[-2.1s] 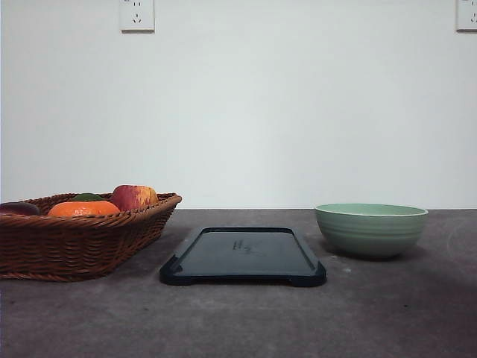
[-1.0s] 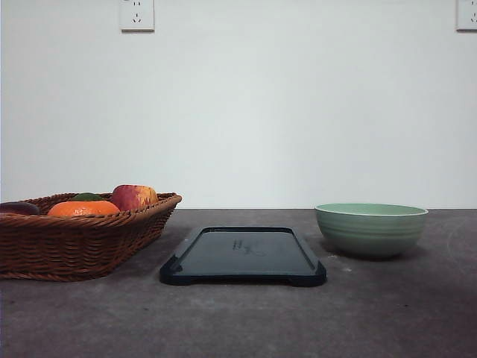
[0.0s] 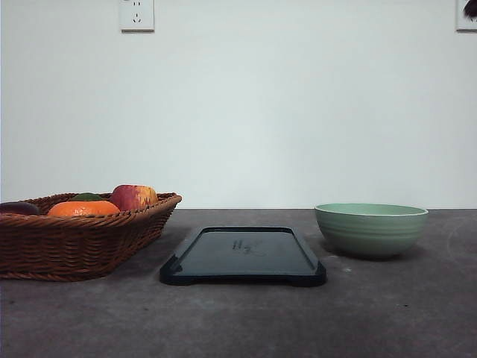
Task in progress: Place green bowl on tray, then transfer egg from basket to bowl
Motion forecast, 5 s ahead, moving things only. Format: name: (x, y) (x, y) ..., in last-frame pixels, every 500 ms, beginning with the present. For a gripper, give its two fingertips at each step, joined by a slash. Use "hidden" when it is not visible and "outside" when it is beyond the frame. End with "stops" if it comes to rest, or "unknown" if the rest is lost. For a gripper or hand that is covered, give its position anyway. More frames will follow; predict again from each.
green bowl: (371, 230) (371, 230) (371, 230) (371, 230) (371, 230) (371, 230) (369, 197) (357, 166) (307, 180) (256, 194) (237, 208)
robot's left gripper: outside outside outside/(6, 82) stops
robot's right gripper: (464, 10)/(465, 11) (426, 92)/(426, 93) (417, 120)/(453, 133) (428, 117)/(465, 127) (409, 168)/(443, 175) (404, 230)/(425, 234) (419, 233)/(419, 233) (396, 151)/(397, 151) (296, 113)/(296, 113) (271, 178)/(271, 178) (272, 218)/(272, 218)

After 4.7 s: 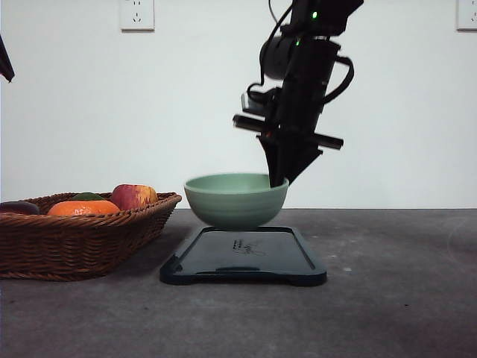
green bowl: (236, 200) (237, 214) (238, 225) stops
robot's left gripper: outside/(7, 82) outside/(6, 82) outside/(1, 87) outside/(1, 87) outside/(1, 87) outside/(3, 85) outside/(7, 84) (34, 106)/(70, 91) (67, 178)/(99, 172) (81, 217)/(112, 212) (86, 232)/(108, 229)
robot's right gripper: (271, 197)/(271, 197) (269, 219)/(274, 220) (274, 206)/(283, 207) (278, 114)/(286, 116) (280, 92)/(288, 94) (335, 121)/(344, 124) (400, 133)/(410, 136) (401, 130)/(411, 134) (402, 133)/(413, 136) stops

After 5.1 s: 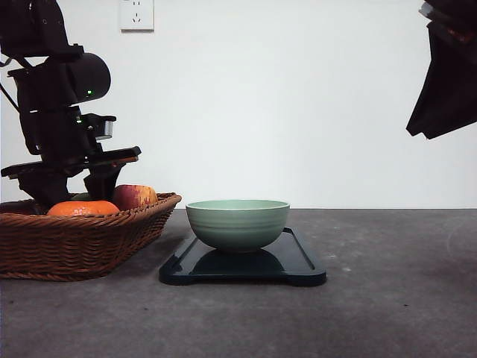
brown egg: hidden hidden (81, 172) (121, 120) (198, 94) (224, 137) (236, 187) hidden hidden hidden hidden
robot's left gripper: (88, 232)/(106, 230) (83, 234)/(101, 231) (83, 194)/(101, 191) (122, 127)/(139, 122) (200, 98)/(215, 91) (227, 138)/(243, 132) (241, 182)/(256, 179) (238, 221)/(254, 219) (242, 230)/(260, 229) (234, 236)/(260, 234) (230, 182)/(256, 177)
robot's right gripper: (406, 134)/(417, 137) (406, 134)/(417, 137) (406, 134)/(417, 137) (406, 134)/(417, 137) (406, 133)/(416, 136) (407, 135)/(418, 138) (409, 137)/(420, 140) (410, 138)/(421, 141) (415, 144)/(426, 147) stops

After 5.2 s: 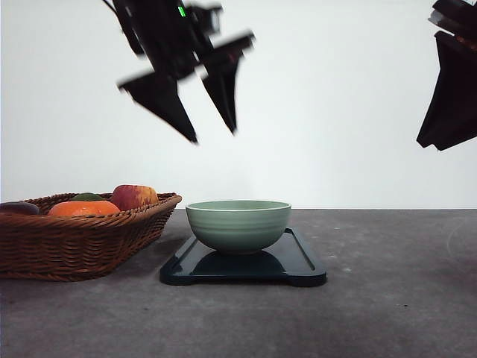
robot's left gripper: (211, 151)/(238, 144) (133, 116)/(162, 107) (54, 129)/(87, 121) (50, 132)/(83, 125) (70, 125)/(70, 125) (69, 126)/(69, 126) (38, 98)/(38, 98) outside outside stops
robot's right gripper: (416, 146)/(427, 149) (416, 146)/(427, 149) (416, 146)/(427, 149) (416, 146)/(427, 149) (412, 136)/(413, 137) (410, 134)/(411, 134) (409, 133)/(410, 133) (409, 133)/(410, 133) (407, 131)/(408, 131) (404, 126)/(405, 126) outside

